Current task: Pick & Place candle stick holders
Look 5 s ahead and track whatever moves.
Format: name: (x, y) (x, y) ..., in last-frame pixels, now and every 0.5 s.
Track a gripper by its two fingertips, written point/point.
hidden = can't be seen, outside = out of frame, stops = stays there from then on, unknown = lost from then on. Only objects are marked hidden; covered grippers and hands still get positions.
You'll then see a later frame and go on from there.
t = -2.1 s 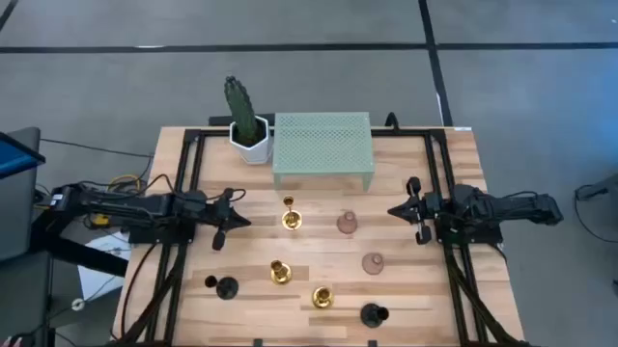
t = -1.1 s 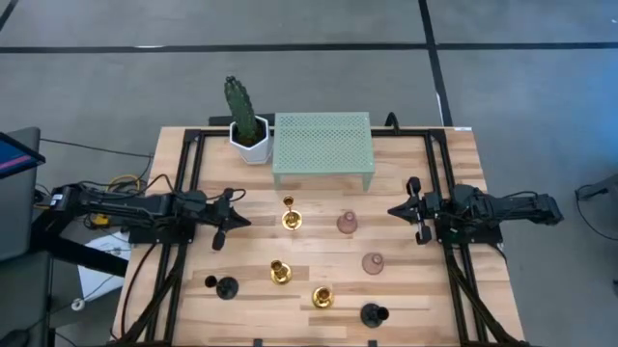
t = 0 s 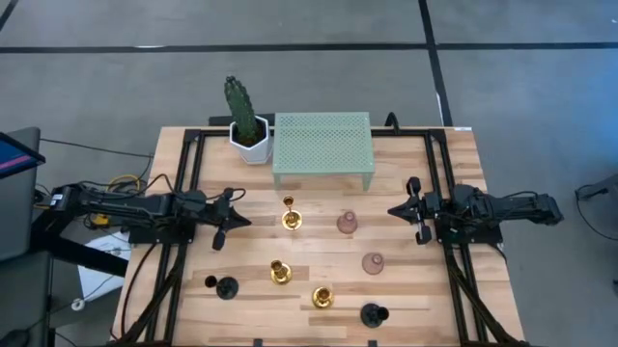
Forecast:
robot's left gripper: (251, 224)/(251, 224) (252, 222)/(252, 222) (256, 211)/(256, 212) (274, 219)/(274, 219) (279, 217)/(279, 218) (280, 210)/(280, 220) (292, 214)/(292, 222) (294, 209)/(295, 216) (293, 214)/(294, 221) (290, 206)/(292, 212) (293, 203)/(295, 209)

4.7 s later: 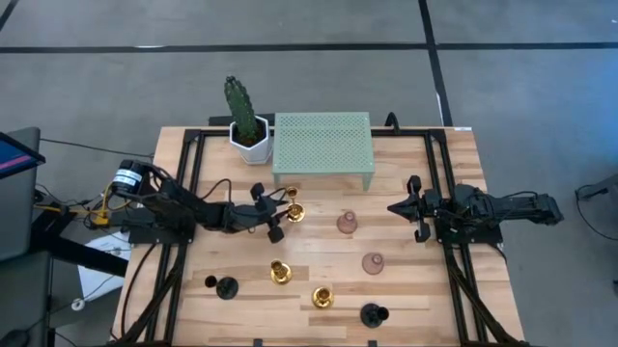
tall gold candlestick holder: (295, 206) (295, 206) (295, 206) (295, 205) (295, 204) (297, 189) (289, 145) (288, 121) (289, 116) stops
robot's left gripper: (289, 202)/(292, 209) (294, 203)/(296, 210) (298, 200)/(300, 206) (298, 201)/(299, 203) (298, 200)/(299, 201) (298, 186)/(299, 187) (294, 132)/(294, 133) (288, 112)/(288, 113) (289, 107)/(290, 108) (290, 108)/(292, 110) (290, 108)/(294, 112)

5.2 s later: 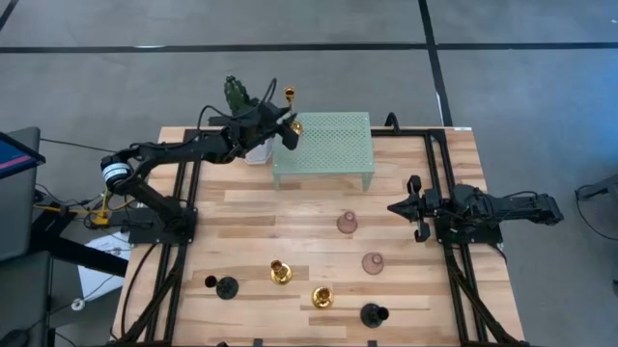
robot's left gripper: (291, 109)/(296, 114) (288, 112)/(295, 120) (292, 183)/(293, 192) (269, 229)/(269, 232) (262, 248)/(262, 248) (254, 244)/(254, 244) (229, 252)/(229, 252) (226, 254)/(226, 254) (229, 249)/(229, 249) (241, 262)/(241, 262) (232, 278)/(231, 278)

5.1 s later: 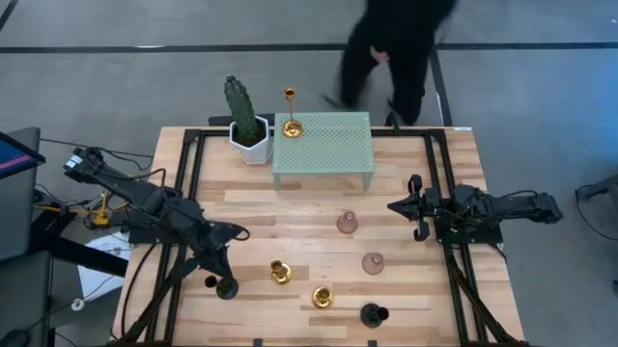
tall black candlestick holder: (222, 286) (222, 286) (222, 286) (222, 286) (222, 286) (222, 286) (222, 286) (222, 286) (223, 287) (225, 289) (231, 276)
robot's left gripper: (232, 278)/(232, 279) (243, 280)/(243, 280) (246, 267)/(246, 267) (229, 263)/(229, 263) (209, 272)/(209, 272) (208, 272)/(208, 272) (208, 269)/(208, 273) (210, 270)/(211, 276) (210, 272)/(212, 278) (212, 274)/(212, 277) (214, 273)/(214, 273)

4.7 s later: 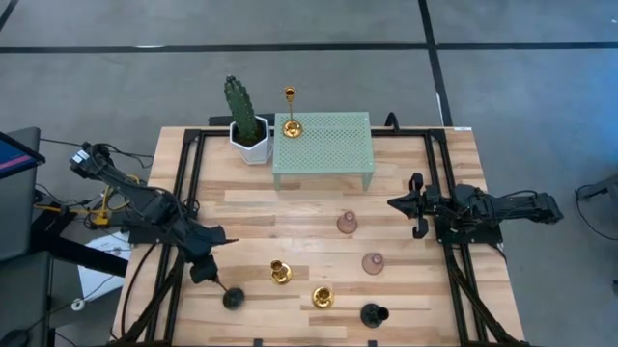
tall black candlestick holder: (226, 290) (235, 266) (244, 243) (260, 220) (288, 214) (296, 208) (299, 201) stops
robot's left gripper: (212, 275)/(212, 275) (214, 271)/(214, 271) (226, 238)/(226, 239) (242, 215)/(242, 215) (269, 209)/(269, 209) (280, 197)/(280, 198) stops
robot's right gripper: (387, 202)/(387, 202) (387, 202)/(387, 202) (387, 202)/(387, 202) (387, 201)/(387, 201) (389, 195)/(389, 195) (369, 192)/(369, 192) (325, 203)/(325, 203) (306, 205)/(306, 204) (299, 216)/(300, 202) (293, 204)/(294, 201) (293, 203)/(294, 203)

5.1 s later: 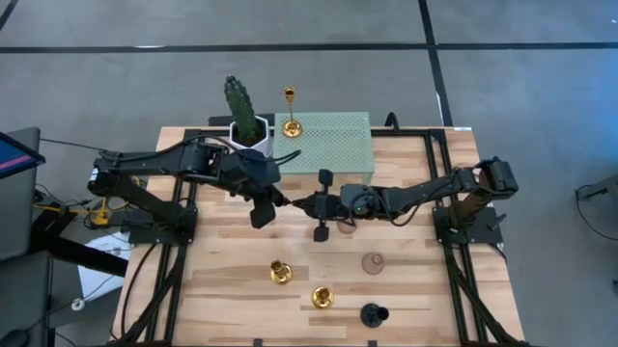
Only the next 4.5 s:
tall black candlestick holder: (301, 202) (306, 189) (321, 162) (331, 134) (330, 124) (325, 120) (321, 115) stops
robot's left gripper: (281, 196)/(282, 198) (272, 194)/(273, 196) (266, 202)/(266, 204) (268, 219)/(268, 219) (265, 230)/(265, 230) (262, 234)/(262, 234) stops
robot's right gripper: (293, 203)/(293, 203) (299, 191)/(299, 191) (318, 156)/(318, 156) (327, 126)/(327, 126) (319, 120)/(319, 120) (313, 111)/(313, 111) (316, 108)/(316, 108) (313, 113)/(316, 110) (316, 116)/(320, 112) (315, 125)/(325, 114)

